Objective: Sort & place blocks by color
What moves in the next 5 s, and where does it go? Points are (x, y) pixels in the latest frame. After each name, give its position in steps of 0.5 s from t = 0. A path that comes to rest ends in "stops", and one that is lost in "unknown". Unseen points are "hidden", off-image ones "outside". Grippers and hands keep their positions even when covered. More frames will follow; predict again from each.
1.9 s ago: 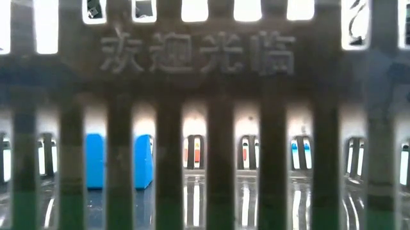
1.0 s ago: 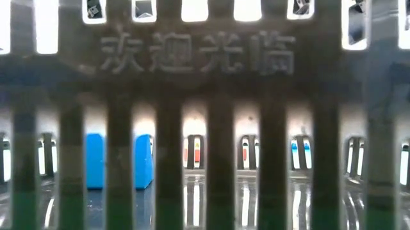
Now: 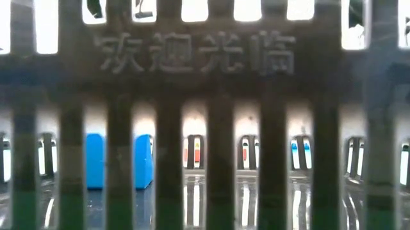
red block: hidden hidden hidden (365, 148) (360, 119) (357, 13) hidden hidden hidden hidden hidden

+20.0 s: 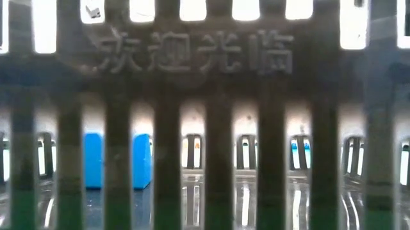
orange-red block: (199, 146) (199, 146) (199, 146) (199, 146) (199, 146) (197, 146) (192, 145) (189, 144) hidden hidden hidden

